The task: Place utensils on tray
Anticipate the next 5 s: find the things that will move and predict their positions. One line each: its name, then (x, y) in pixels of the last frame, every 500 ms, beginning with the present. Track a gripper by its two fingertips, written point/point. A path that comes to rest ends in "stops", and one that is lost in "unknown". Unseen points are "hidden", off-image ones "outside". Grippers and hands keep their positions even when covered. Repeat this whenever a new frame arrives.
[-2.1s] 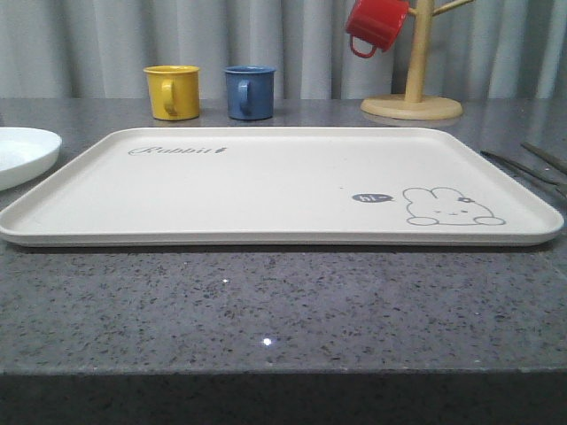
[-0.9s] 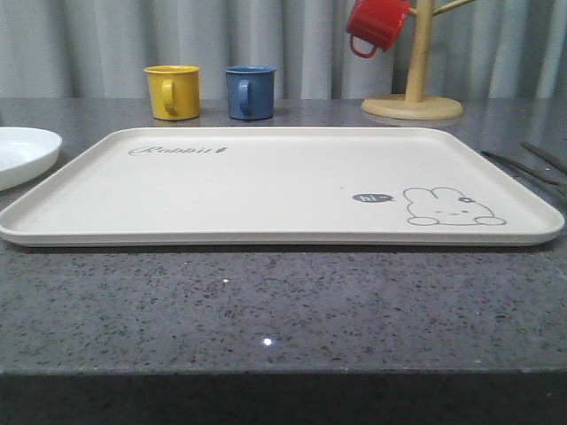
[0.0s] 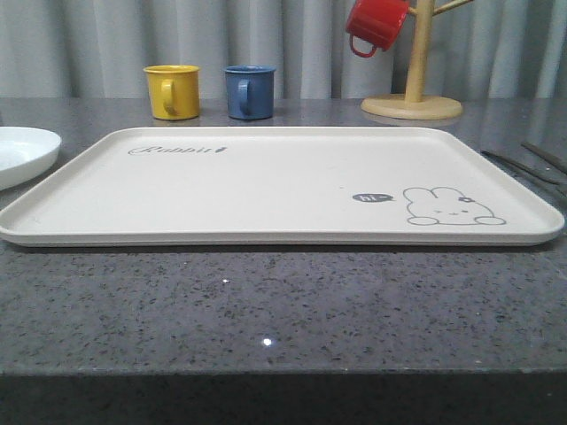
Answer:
white plate: (23, 157) (23, 157) (23, 157) (24, 156) (43, 131) (115, 66) (184, 168) (184, 182) stops
robot's left gripper: outside outside outside outside outside (35, 42)/(36, 42) (114, 140)/(115, 140) (95, 103)/(122, 94) outside outside outside

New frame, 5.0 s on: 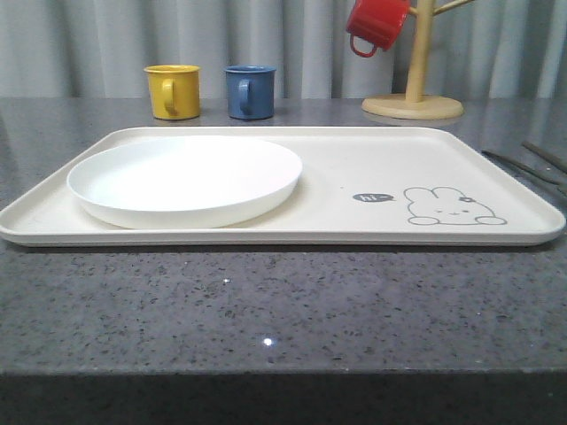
metal fork: (530, 173) (530, 173) (530, 173) (530, 173) (530, 173) (529, 150) (527, 111) (448, 109) (367, 177) (363, 180) (360, 182)
robot's right gripper: outside outside outside (544, 158)/outside (539, 183)/outside (558, 182)/(565, 181) (550, 113)/(559, 113) (396, 95)/(403, 95) (362, 163)/(370, 163) (343, 168)/(367, 170) (449, 78)/(481, 75)

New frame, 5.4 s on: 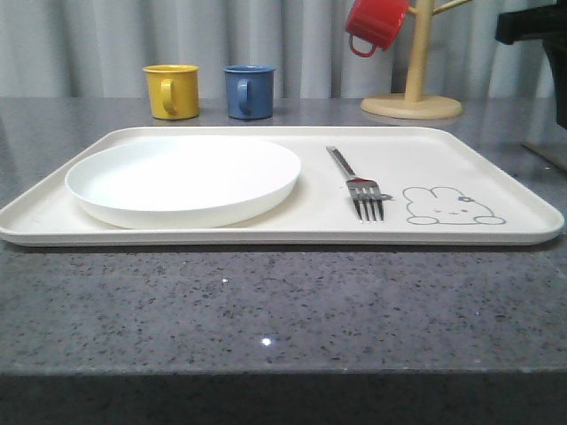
pair of metal chopsticks: (547, 158) (547, 158) (547, 158) (545, 158) (506, 159) (435, 174) (419, 180) stops
robot's right gripper: outside outside outside outside (542, 150)/(561, 150) (432, 175)/(450, 177) (421, 181)/(449, 186) outside outside outside outside

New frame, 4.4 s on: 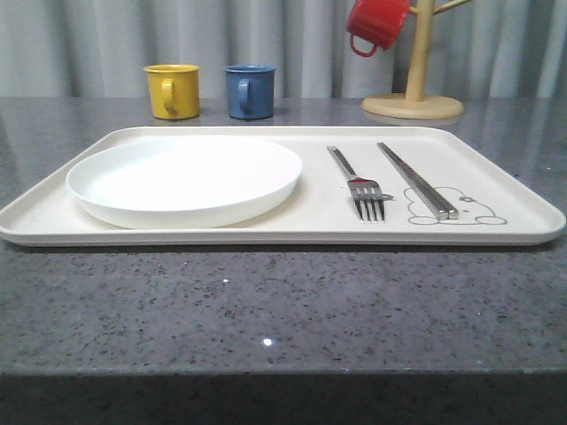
metal spoon: hidden hidden hidden (559, 112) (525, 100) (486, 143) (467, 173) (466, 182) stops
robot's right gripper: outside outside outside outside (558, 104)/(565, 104) (467, 132)/(475, 133) (451, 165)/(465, 168) (466, 56)/(495, 59) outside outside outside

